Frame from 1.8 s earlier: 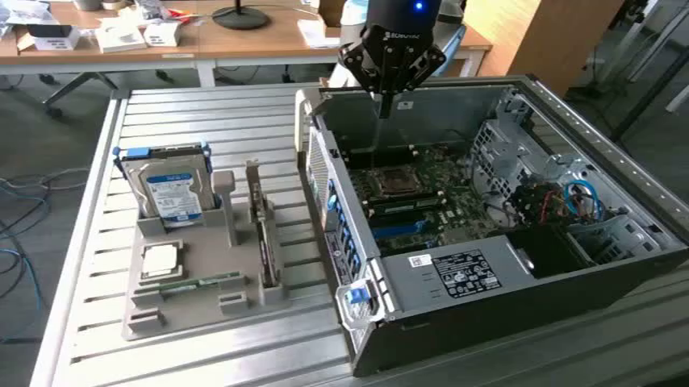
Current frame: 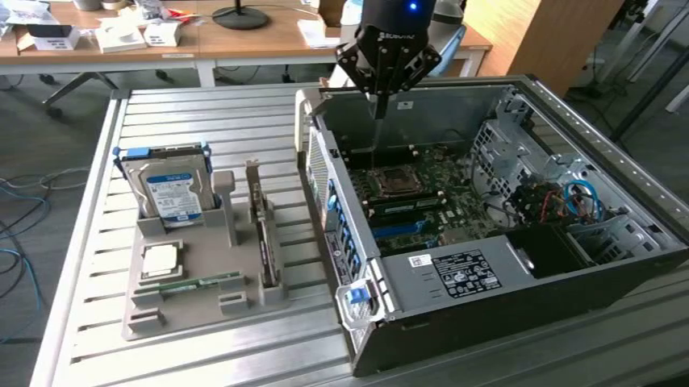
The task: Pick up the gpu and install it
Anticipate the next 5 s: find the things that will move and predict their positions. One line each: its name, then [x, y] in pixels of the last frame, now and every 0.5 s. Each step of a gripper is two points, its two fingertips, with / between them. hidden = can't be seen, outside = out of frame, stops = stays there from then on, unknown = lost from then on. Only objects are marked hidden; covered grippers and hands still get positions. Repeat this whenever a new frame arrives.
gripper: [376, 113]/[376, 113] [368, 114]/[368, 114] [359, 116]/[358, 116] [345, 117]/[345, 117] [334, 119]/[333, 119] [324, 121]/[323, 121] [311, 122]/[311, 122] [300, 124]/[299, 124] [291, 127]/[290, 127] [282, 129]/[282, 129] [272, 132]/[271, 132]

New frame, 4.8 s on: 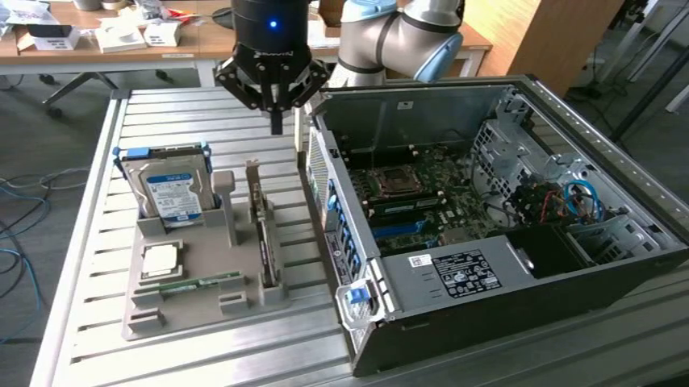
gripper: [276, 131]/[275, 131] [266, 132]/[266, 132] [259, 133]/[259, 133] [258, 133]/[257, 133] [258, 133]/[257, 133] [258, 138]/[258, 138] [258, 144]/[258, 144] [258, 151]/[258, 151] [257, 157]/[257, 157] [257, 162]/[256, 162] [257, 168]/[256, 168]

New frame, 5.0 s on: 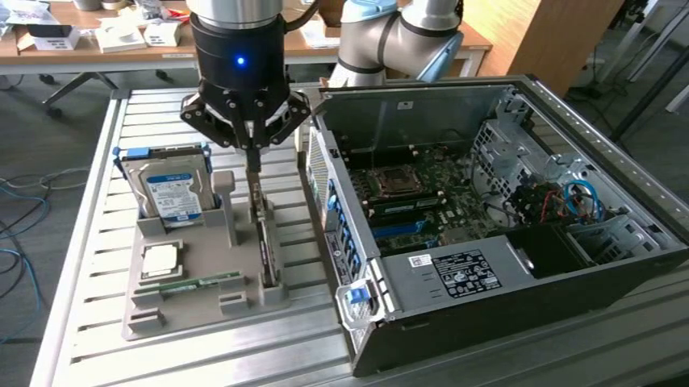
gripper: [257, 168]/[256, 168] [257, 174]/[257, 174] [258, 176]/[257, 176] [258, 176]/[257, 176] [258, 176]/[257, 176] [263, 176]/[251, 177] [271, 175]/[244, 177] [274, 175]/[241, 177] [274, 180]/[242, 182] [275, 185]/[242, 187] [275, 190]/[244, 192]

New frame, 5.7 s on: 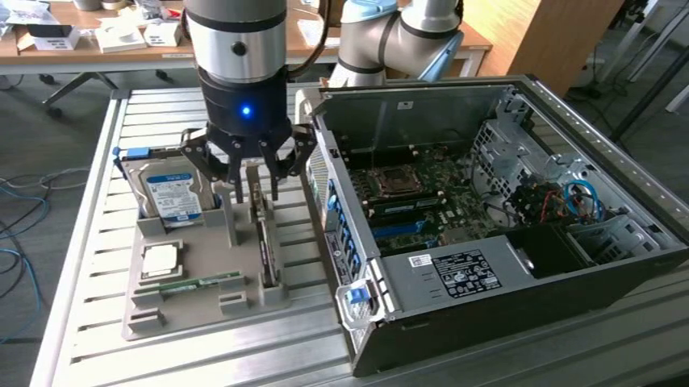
gripper: [276, 197]/[245, 199] [276, 201]/[246, 204] [276, 206]/[246, 208] [277, 210]/[247, 213] [277, 214]/[248, 217] [277, 219]/[249, 221] [277, 223]/[249, 225] [278, 226]/[250, 229] [278, 230]/[250, 233] stops

